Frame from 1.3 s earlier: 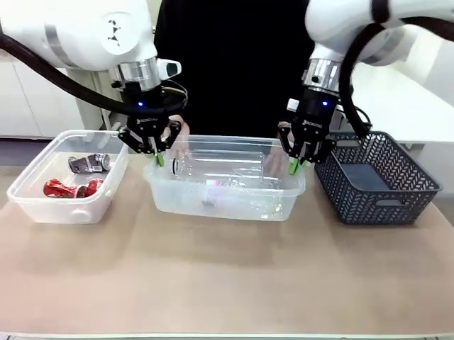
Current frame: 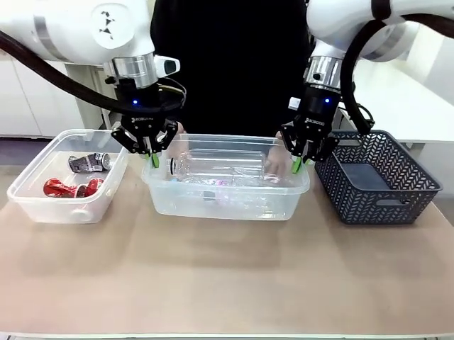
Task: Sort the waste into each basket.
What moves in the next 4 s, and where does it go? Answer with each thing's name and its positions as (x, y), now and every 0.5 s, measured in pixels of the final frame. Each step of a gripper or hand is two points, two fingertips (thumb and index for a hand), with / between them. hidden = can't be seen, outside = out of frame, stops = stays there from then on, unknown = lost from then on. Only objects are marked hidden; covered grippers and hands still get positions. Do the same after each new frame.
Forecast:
clear plastic bin: (226, 177) (228, 174) (227, 174) (225, 173) (223, 171) (221, 169) (212, 161) (188, 157) (165, 170)
smooth clear plastic bottle: (219, 165) (221, 163) (220, 162) (218, 162) (216, 161) (215, 158) (212, 153) (198, 152) (183, 165)
plastic bottle with blue cap: (221, 188) (223, 186) (222, 186) (220, 185) (219, 183) (217, 181) (204, 171) (175, 162) (157, 170)
hand on the left: (175, 130)/(187, 155) (179, 130)/(191, 155) (178, 131)/(192, 154) (176, 131)/(191, 153) (174, 130)/(189, 152) (173, 127)/(189, 149) (180, 119)/(185, 141) (183, 110)/(182, 132) outside
hand on the right: (282, 135)/(267, 166) (280, 135)/(267, 164) (280, 136)/(266, 163) (279, 135)/(264, 162) (277, 135)/(262, 161) (275, 132)/(260, 159) (265, 137)/(254, 165) (249, 143)/(243, 168) (256, 140)/(252, 149)
robot's left gripper: (156, 166)/(152, 166) (165, 160)/(150, 161) (153, 146)/(117, 153) (152, 145)/(111, 154) (150, 144)/(109, 153) (134, 134)/(89, 145) (106, 122)/(67, 144) (67, 52)/(63, 102) outside/(13, 89)
robot's right gripper: (297, 173)/(295, 172) (301, 160)/(289, 156) (313, 150)/(287, 138) (317, 149)/(287, 135) (317, 149)/(287, 135) (352, 135)/(332, 108) (415, 134)/(413, 89) (408, 72)/(444, 1) (439, 58)/outside

